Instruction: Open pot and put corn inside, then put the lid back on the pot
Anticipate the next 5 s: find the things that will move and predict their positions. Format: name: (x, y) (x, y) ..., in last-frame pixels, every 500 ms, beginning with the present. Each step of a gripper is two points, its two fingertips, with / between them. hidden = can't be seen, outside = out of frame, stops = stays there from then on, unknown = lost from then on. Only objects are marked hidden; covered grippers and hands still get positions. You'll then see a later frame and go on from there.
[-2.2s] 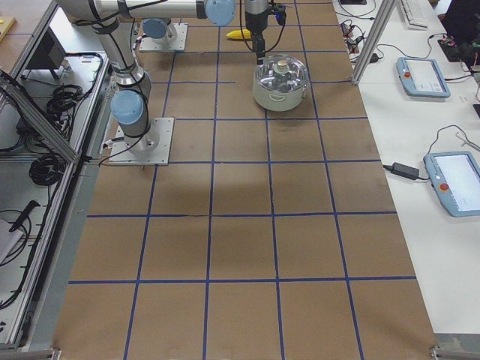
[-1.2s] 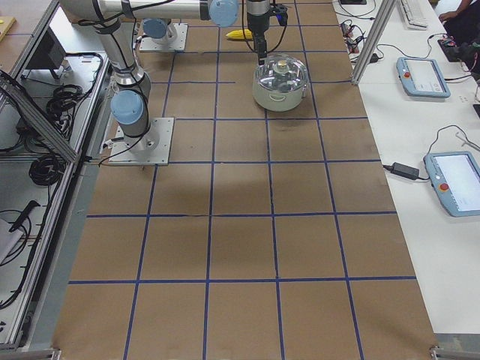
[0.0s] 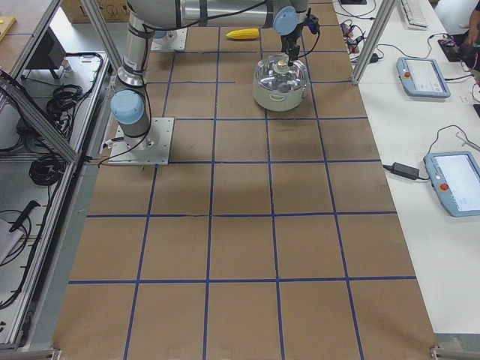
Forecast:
glass pot lid: (281, 72) (281, 72) (281, 72) (281, 69) (281, 63) (279, 60) (273, 61) (271, 62) (269, 63) (267, 64) (262, 68)
yellow corn cob: (243, 34) (243, 34) (243, 34) (243, 34) (243, 34) (243, 34) (244, 34) (244, 33) (245, 33) (246, 32) (257, 36)
left gripper: outside outside outside outside outside (250, 36)/(250, 31) (253, 38)/(253, 33) (252, 38)/(252, 33) (252, 37)/(252, 32) (251, 36)/(251, 32) (261, 40)/(261, 35)
right gripper: (291, 65)/(289, 58) (289, 66)/(288, 59) (287, 67)/(286, 60) (286, 64)/(285, 58) (286, 58)/(285, 53) (284, 53)/(283, 49) (279, 54)/(278, 49) (277, 55)/(275, 50) (275, 56)/(273, 51) (273, 58)/(271, 52) (268, 62)/(267, 57)

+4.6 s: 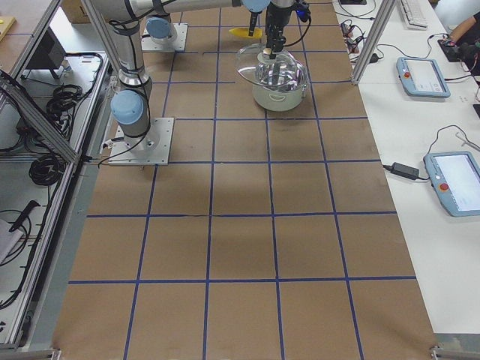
glass pot lid: (266, 64) (262, 69) (257, 74) (253, 77) (254, 77) (262, 72) (270, 67) (278, 63) (280, 67) (281, 70) (281, 70)
yellow corn cob: (246, 32) (259, 37) (271, 41) (282, 47) (287, 57) (285, 65) (283, 73) (281, 79) stops
left gripper: (251, 36)/(251, 31) (262, 40)/(262, 36) (273, 44)/(273, 40) (284, 50)/(284, 45) (291, 58)/(291, 54) outside outside outside outside outside outside
right gripper: (272, 58)/(271, 52) (268, 63)/(266, 57) (264, 68)/(262, 62) (260, 71)/(259, 66) (261, 71)/(260, 65) (269, 66)/(267, 60) (277, 61)/(275, 56) (284, 57)/(282, 51) (286, 60)/(285, 55) (288, 63)/(287, 59) (288, 64)/(287, 59)

